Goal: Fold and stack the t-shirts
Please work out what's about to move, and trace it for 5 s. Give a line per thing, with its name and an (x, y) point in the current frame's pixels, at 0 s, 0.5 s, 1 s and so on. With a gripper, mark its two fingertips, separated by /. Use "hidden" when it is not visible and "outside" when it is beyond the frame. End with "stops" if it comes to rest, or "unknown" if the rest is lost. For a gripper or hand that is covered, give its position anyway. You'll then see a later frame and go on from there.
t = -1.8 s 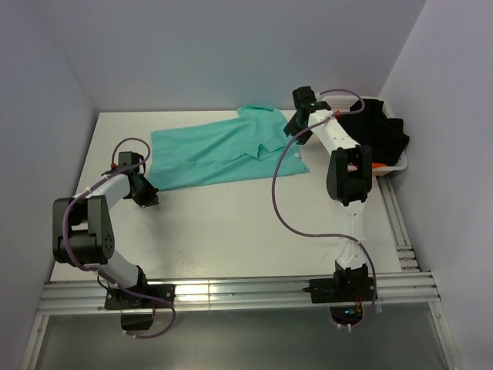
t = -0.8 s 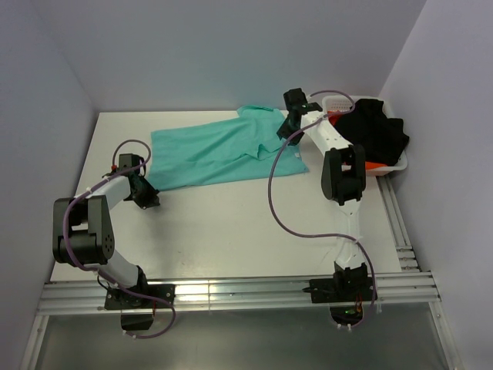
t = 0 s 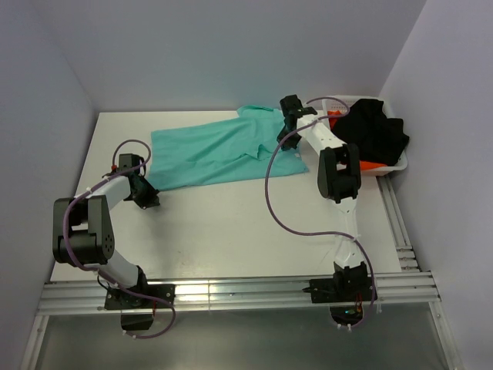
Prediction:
teal t-shirt: (226, 151) (226, 151) (226, 151) (226, 151) (226, 151) (227, 151) (230, 152) (235, 156) (239, 173) (242, 195) (242, 201)
robot's left gripper: (158, 203)/(158, 203) (159, 202)/(159, 202) (159, 203)/(159, 203) (153, 197)/(161, 190) (152, 196)/(164, 185) (154, 188)/(163, 179) (156, 183)/(162, 177) (160, 178)/(160, 178) (159, 206)/(159, 206) (160, 216)/(160, 216) (146, 243)/(164, 221)
robot's right gripper: (284, 149)/(284, 149) (272, 126)/(274, 127) (257, 113)/(268, 130) (291, 119)/(310, 134) (295, 175)/(314, 186) (292, 169)/(308, 178) (300, 167)/(300, 167) (303, 176)/(303, 176) (314, 208)/(314, 208) (319, 221)/(319, 221) (316, 232)/(338, 248)

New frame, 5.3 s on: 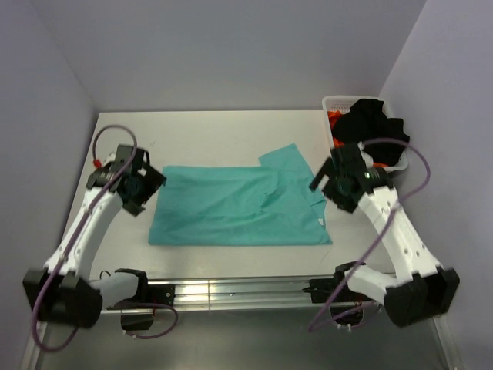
robot's left gripper: (145, 208)/(162, 186) (160, 153)/(175, 138) (154, 163)/(168, 148) (156, 163)/(170, 150) (153, 164)/(167, 150) (154, 164)/(165, 153) (163, 168)/(172, 158) (172, 169)/(172, 169) (172, 169)/(172, 169) (168, 175)/(168, 175) (162, 175)/(162, 175)
robot's right gripper: (314, 191)/(338, 206) (282, 126)/(303, 134) (292, 138)/(310, 147) (288, 145)/(301, 151) (294, 148)/(294, 148) (294, 148)/(294, 148) (294, 148)/(294, 148) (294, 148)/(294, 148) (297, 151)/(297, 151) (302, 142)/(302, 142) (307, 151)/(307, 151)

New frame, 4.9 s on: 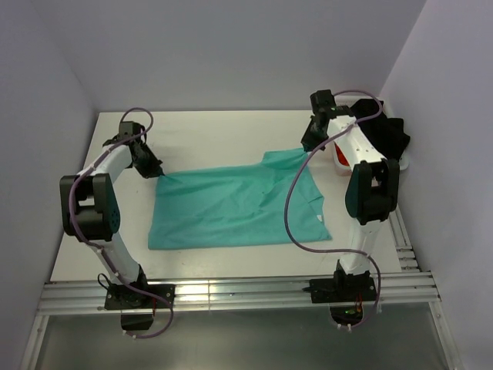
teal t-shirt: (241, 205) (239, 209) (235, 217) (235, 222) stops
robot's left gripper: (163, 174)/(163, 174) (156, 180)/(156, 180) (152, 189)/(152, 189) (141, 217)/(162, 200) (134, 212)/(156, 196) (136, 204)/(157, 189) (137, 202)/(158, 188) (136, 198)/(157, 184) (134, 196)/(153, 183) (136, 197)/(155, 183) (136, 193)/(155, 179)
robot's right gripper: (306, 150)/(306, 150) (308, 162)/(308, 162) (313, 185)/(313, 185) (309, 208)/(331, 220) (308, 204)/(327, 214) (289, 189)/(289, 189) (279, 199)/(279, 199) (281, 208)/(281, 208) (289, 216)/(289, 216) (288, 209)/(288, 209) (284, 209)/(284, 209)

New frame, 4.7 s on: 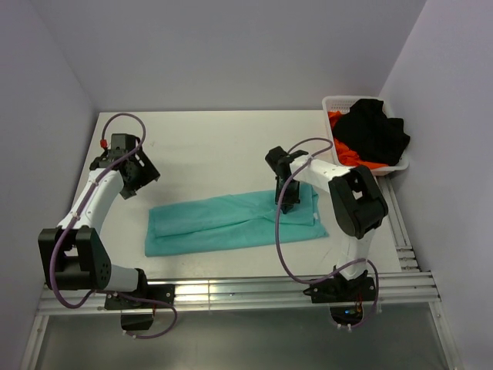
teal t-shirt: (235, 222) (234, 221) (234, 221) (234, 221) (234, 221) (232, 219) (220, 215) (205, 213) (200, 212) (200, 212) (195, 210)
robot's left gripper: (136, 193)/(155, 179) (136, 193)/(155, 180) (136, 193)/(155, 180) (138, 194)/(156, 182) (139, 195)/(157, 182) (134, 193)/(152, 180) (126, 196)/(144, 182) (124, 184)/(143, 170) (130, 183)/(147, 169) (130, 186)/(147, 171) (127, 189)/(145, 175)
robot's right gripper: (285, 212)/(285, 212) (281, 203)/(281, 203) (283, 212)/(283, 212) (282, 225)/(282, 225) (285, 201)/(285, 201) (280, 194)/(280, 194) (231, 168)/(231, 168) (211, 123)/(228, 130) (270, 160)/(291, 166) (269, 177)/(290, 182) (264, 176)/(264, 176)

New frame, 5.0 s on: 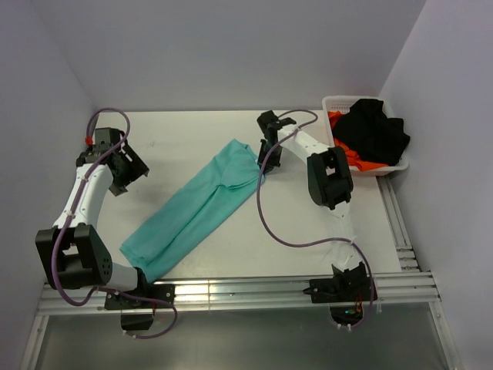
teal t-shirt: (194, 210) (187, 197) (187, 197) (187, 197) (187, 197) (187, 197) (191, 195) (201, 194) stops
robot's right gripper: (263, 174)/(263, 174) (222, 95)/(233, 111) (235, 130)/(253, 142) (210, 173)/(231, 179) (199, 180)/(217, 183) (210, 186)/(212, 187) (207, 182)/(220, 184) (217, 180)/(231, 182) (240, 176)/(254, 179) (232, 169)/(245, 172) (232, 174)/(232, 174)

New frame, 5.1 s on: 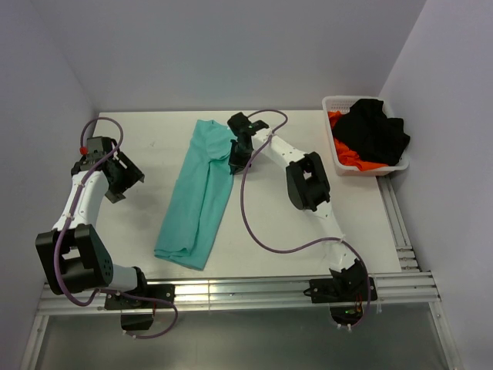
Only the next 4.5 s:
teal t-shirt: (203, 193) (224, 181) (236, 175) (236, 175) (236, 175) (236, 175) (236, 175) (236, 174) (237, 169) (239, 159)
robot's left gripper: (125, 196)/(141, 181) (125, 194)/(141, 179) (130, 190)/(147, 175) (184, 201)/(203, 194) (191, 223)/(211, 221) (193, 227)/(212, 225) (201, 226)/(209, 225) (205, 226)/(205, 226) (206, 208)/(206, 208) (214, 188)/(214, 188)
robot's right gripper: (232, 174)/(232, 174) (252, 160)/(252, 160) (261, 148)/(278, 156) (261, 196)/(277, 200) (244, 216)/(259, 217) (243, 233)/(256, 233) (241, 236)/(244, 237) (250, 234)/(250, 234) (259, 221)/(259, 221) (261, 200)/(261, 200)

